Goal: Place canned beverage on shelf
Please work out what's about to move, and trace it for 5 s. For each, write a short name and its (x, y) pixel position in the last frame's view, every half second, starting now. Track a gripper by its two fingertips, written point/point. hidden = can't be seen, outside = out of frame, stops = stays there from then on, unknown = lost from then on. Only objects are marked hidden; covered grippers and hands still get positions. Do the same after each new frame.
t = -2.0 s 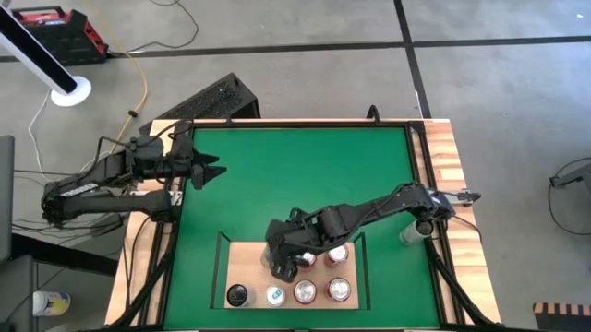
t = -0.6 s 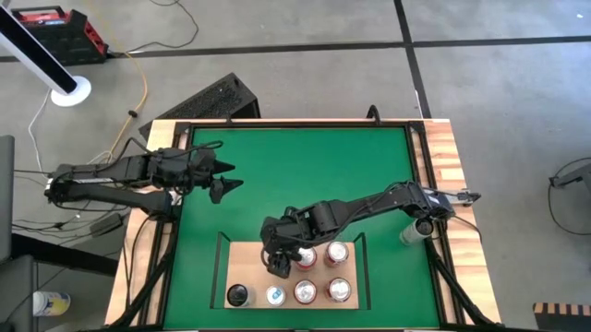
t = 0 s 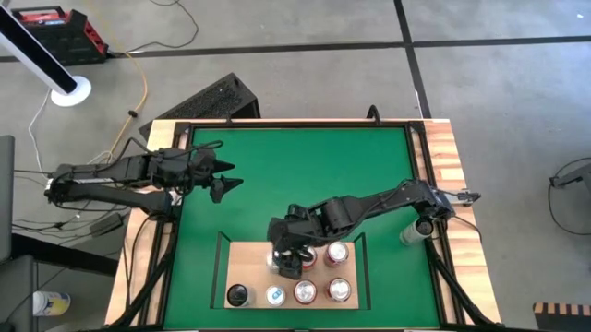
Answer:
robot's right gripper: (275, 260)/(279, 238) (274, 268)/(274, 244) (274, 266)/(273, 242) (271, 270)/(270, 247) stops

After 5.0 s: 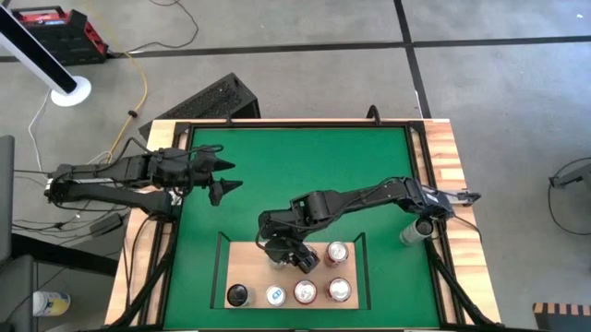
robot's left gripper: (236, 166)/(243, 182) (236, 166)/(243, 181) (235, 165)/(243, 181) (235, 164)/(243, 179) (235, 164)/(243, 179) (235, 164)/(243, 179) (235, 164)/(243, 179) (236, 168)/(243, 184) (263, 211)/(254, 232) (281, 240)/(269, 262) (287, 241)/(278, 263)
robot's right gripper: (284, 261)/(272, 247) (285, 260)/(272, 249) (289, 258)/(275, 247) (292, 257)/(277, 247) (295, 258)/(278, 247) (295, 257)/(277, 246) (292, 252)/(276, 240) (294, 242)/(280, 228) (318, 234)/(316, 213) (340, 237)/(342, 215) (351, 245)/(352, 224)

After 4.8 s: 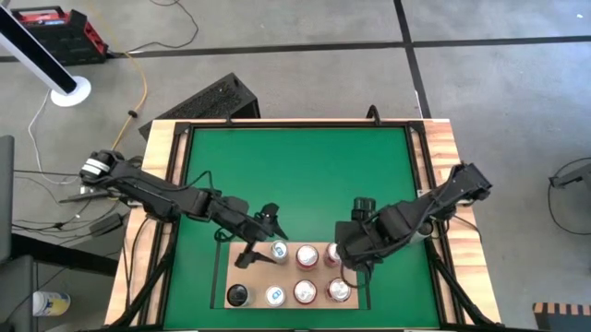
robot's left gripper: (287, 240)/(277, 262) (286, 241)/(277, 262) (285, 243)/(276, 262) (284, 242)/(279, 257) (281, 241)/(280, 256) (278, 238)/(279, 254) (278, 240)/(280, 255) stops
robot's right gripper: (350, 243)/(352, 223) (350, 241)/(352, 220) (346, 239)/(349, 217) (345, 238)/(349, 217) (344, 237)/(348, 216) (342, 231)/(347, 211) (343, 231)/(346, 210) (341, 226)/(345, 205) stops

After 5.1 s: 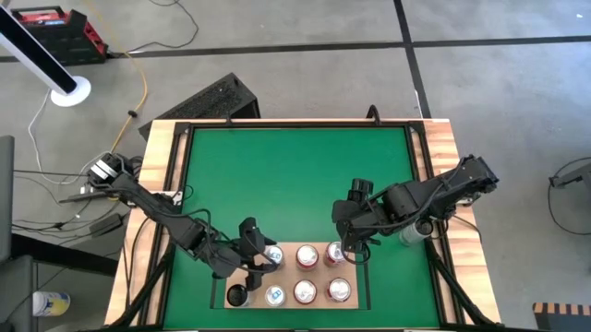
robot's left gripper: (278, 244)/(280, 264) (278, 246)/(280, 262) (279, 246)/(281, 262) (280, 246)/(282, 262) (280, 246)/(282, 263) (282, 243)/(285, 264) (274, 212)/(276, 234) (266, 198)/(270, 220) (270, 189)/(274, 209) stops
robot's right gripper: (339, 227)/(343, 206) (339, 227)/(343, 207) (339, 227)/(343, 207) (340, 228)/(343, 207) (340, 231)/(344, 210) (340, 231)/(344, 210) (355, 234)/(365, 216) (385, 263)/(399, 251) (417, 258)/(436, 251) (418, 234)/(435, 229) (414, 231)/(431, 223)

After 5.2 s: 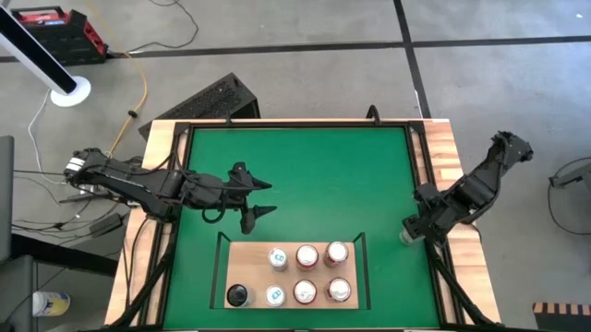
tall white can with black lid: (416, 231) (416, 231) (416, 231) (398, 220) (351, 194) (312, 186) (307, 195) (302, 203) (299, 208) stops
robot's left gripper: (272, 187)/(277, 207) (271, 188)/(276, 207) (271, 188)/(276, 207) (271, 188)/(275, 208) (265, 193)/(268, 213) (244, 186)/(246, 206) (245, 189)/(247, 208) (249, 189)/(251, 208) (258, 187)/(260, 206) (294, 183)/(292, 203) (307, 193)/(304, 211)
robot's right gripper: (412, 229)/(429, 221) (416, 231)/(435, 221) (415, 231)/(432, 222) (402, 225)/(416, 219) (357, 187)/(371, 180) (301, 189)/(312, 177) (301, 207)/(309, 193) (298, 209)/(308, 189) (313, 208)/(321, 186) (322, 219)/(332, 194) (324, 229)/(335, 203)

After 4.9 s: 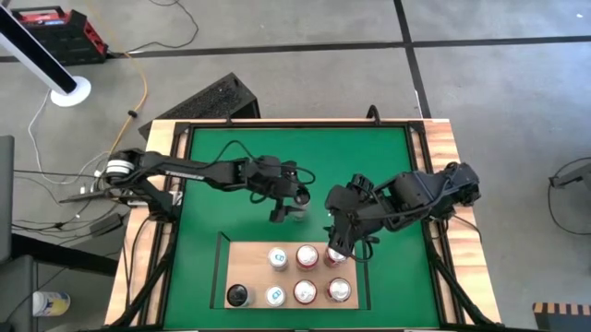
robot's left gripper: (306, 193)/(302, 212) (308, 191)/(305, 210) (307, 191)/(303, 210) (305, 192)/(301, 211) (303, 195)/(301, 210) (294, 176)/(298, 190) (248, 151)/(262, 157) (235, 156)/(249, 158) (235, 157)/(252, 160) (236, 155)/(254, 161) (246, 161)/(252, 180)

